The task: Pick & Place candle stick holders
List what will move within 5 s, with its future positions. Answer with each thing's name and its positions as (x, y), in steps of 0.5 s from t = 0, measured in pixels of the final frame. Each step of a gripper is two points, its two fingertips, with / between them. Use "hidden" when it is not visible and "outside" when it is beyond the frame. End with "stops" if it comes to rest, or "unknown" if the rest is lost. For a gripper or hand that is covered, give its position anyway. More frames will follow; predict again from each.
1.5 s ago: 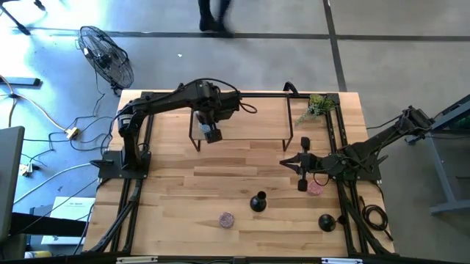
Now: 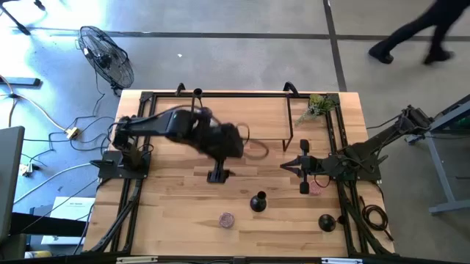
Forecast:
black candlestick holder: (258, 202) (258, 202) (258, 202) (258, 202) (258, 202) (258, 202) (258, 201) (257, 186) (254, 150) (248, 114) (237, 106)
robot's left gripper: (238, 150)/(235, 173) (249, 181)/(247, 207) (253, 191)/(257, 215) (245, 185)/(255, 205) (255, 186)/(263, 206) (261, 182)/(268, 202) (263, 180)/(268, 193) (266, 183)/(268, 188) (266, 152)/(268, 157) (252, 94)/(257, 97) (238, 90)/(242, 92)
robot's right gripper: (280, 168)/(280, 167) (289, 180)/(289, 180) (292, 184)/(292, 184) (294, 188)/(294, 187) (294, 189)/(294, 188) (294, 188)/(294, 187) (291, 181)/(291, 181) (286, 171)/(286, 170) (285, 169)/(285, 169) (289, 183)/(289, 183) (299, 191)/(299, 190)

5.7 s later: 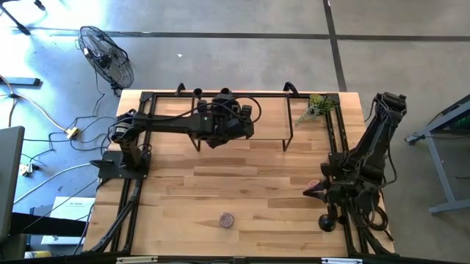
robot's left gripper: (224, 89)/(229, 89) (226, 90)/(231, 91) (225, 89)/(230, 90) (226, 91)/(232, 92) (224, 89)/(234, 91) (231, 90)/(241, 92) (232, 88)/(243, 91) (232, 81)/(244, 85) (253, 119)/(261, 132) (237, 194)/(238, 210) (237, 207)/(236, 225)

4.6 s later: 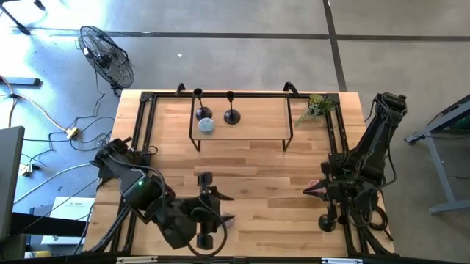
robot's left gripper: (234, 199)/(235, 215) (237, 206)/(236, 226) (232, 201)/(235, 230) (222, 197)/(233, 217) (222, 211)/(230, 231) (221, 206)/(230, 225) (222, 211)/(231, 229) (220, 210)/(229, 226) (227, 210)/(233, 223) (227, 185)/(234, 200) (233, 151)/(240, 165)

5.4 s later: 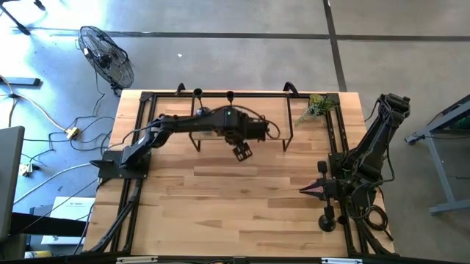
robot's left gripper: (232, 132)/(239, 145) (230, 121)/(237, 133) (231, 121)/(239, 134) (231, 120)/(240, 134) (234, 120)/(242, 134) (239, 119)/(247, 133) (242, 117)/(251, 131) (266, 121)/(270, 138) (274, 141)/(273, 161) (270, 148)/(268, 170) (272, 163)/(270, 184)
robot's right gripper: (300, 192)/(300, 191) (300, 192)/(300, 191) (300, 192)/(300, 191) (300, 192)/(300, 191) (300, 191)/(300, 191) (298, 190)/(298, 189) (296, 188)/(296, 187) (296, 185)/(296, 185) (299, 186)/(299, 184) (307, 204)/(304, 198) (316, 210)/(313, 205)

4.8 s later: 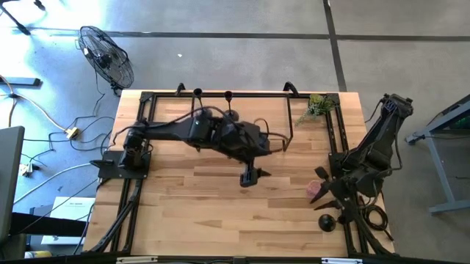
robot's left gripper: (271, 153)/(271, 174) (273, 169)/(271, 191) (275, 168)/(273, 190) (277, 168)/(275, 190) (277, 168)/(276, 190) (274, 178)/(271, 201) (268, 182)/(265, 205) (258, 183)/(253, 205) (256, 187)/(251, 210) (252, 192)/(245, 214) (252, 195)/(243, 217)
robot's right gripper: (314, 210)/(311, 204) (318, 213)/(314, 208) (317, 213)/(314, 208) (310, 203)/(307, 198) (324, 220)/(319, 215) (334, 225)/(320, 216) (329, 221)/(310, 207) (318, 184)/(320, 169) (319, 184)/(328, 170) (313, 194)/(322, 182) (313, 190)/(323, 178)

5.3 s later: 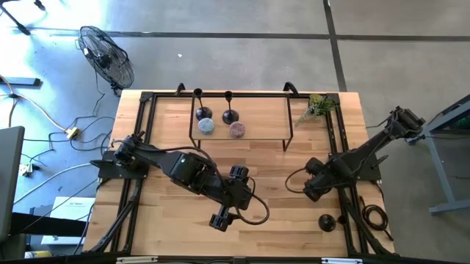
pink glass candle holder: hidden hidden hidden hidden hidden hidden (292, 170) (280, 139) (269, 131) (268, 129) (267, 126)
robot's left gripper: (251, 195)/(243, 217) (251, 197)/(242, 219) (251, 197)/(242, 219) (250, 198)/(242, 220) (250, 198)/(241, 220) (250, 201)/(240, 223) (234, 197)/(227, 223) (197, 177)/(197, 205) (167, 156)/(172, 180) (168, 158)/(170, 179) (175, 180)/(171, 200)
robot's right gripper: (312, 187)/(322, 176) (311, 188)/(321, 178) (312, 190)/(322, 179) (311, 191)/(322, 180) (309, 194)/(319, 185) (298, 201)/(305, 190) (287, 179)/(294, 167) (272, 147)/(278, 135) (263, 137)/(270, 127) (262, 131)/(270, 122) (260, 133)/(268, 123)

